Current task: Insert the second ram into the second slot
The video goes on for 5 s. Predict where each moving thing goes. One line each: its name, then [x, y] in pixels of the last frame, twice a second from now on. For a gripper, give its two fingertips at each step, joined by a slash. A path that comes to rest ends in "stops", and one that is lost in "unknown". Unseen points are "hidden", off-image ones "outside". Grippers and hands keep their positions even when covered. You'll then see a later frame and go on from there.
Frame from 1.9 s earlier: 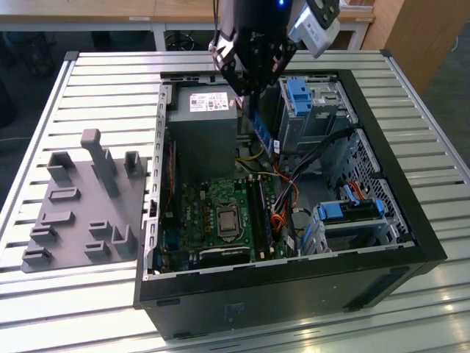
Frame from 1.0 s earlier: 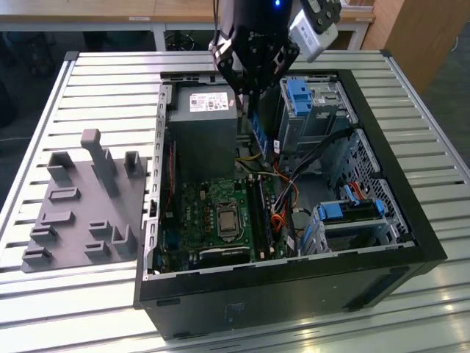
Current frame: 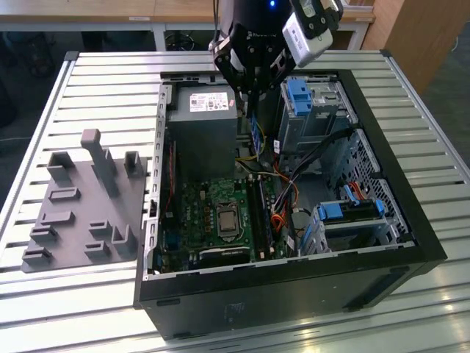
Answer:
blue RAM stick: [252, 118] [252, 119] [252, 120] [252, 121] [252, 122] [252, 123] [252, 124] [252, 125] [252, 127] [252, 129] [252, 132]
black robot gripper: [249, 115]/[255, 114] [249, 116]/[255, 115] [249, 117]/[255, 117] [249, 118]/[255, 118] [249, 119]/[255, 119] [249, 120]/[255, 120] [249, 121]/[255, 121] [249, 122]/[255, 122] [249, 124]/[255, 124] [249, 126]/[255, 126] [249, 129]/[255, 129]

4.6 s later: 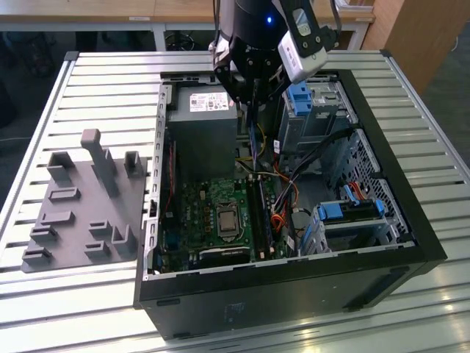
blue RAM stick: [252, 129] [252, 133] [252, 137] [251, 140] [251, 140] [251, 142] [251, 142] stops
black robot gripper: [249, 126]/[255, 126] [249, 130]/[255, 130] [249, 133]/[254, 133] [248, 136]/[254, 136] [248, 137]/[254, 137] [248, 138]/[254, 138] [248, 139]/[254, 139] stops

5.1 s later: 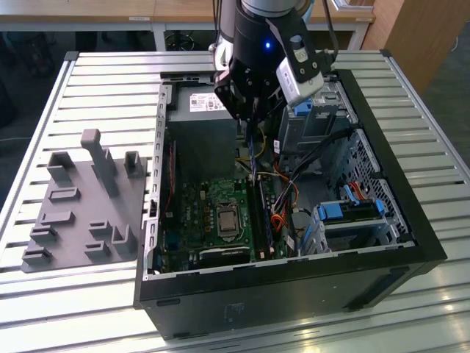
blue RAM stick: [251, 146] [251, 147] [251, 148] [251, 149] [251, 149] [251, 150] [251, 151] [251, 153] [251, 155] stops
black robot gripper: [248, 142]/[254, 142] [248, 143]/[254, 143] [248, 144]/[253, 144] [248, 145]/[253, 145] [248, 146]/[253, 146] [248, 147]/[253, 147] [248, 148]/[253, 148] [248, 149]/[253, 149] [248, 151]/[253, 151] stops

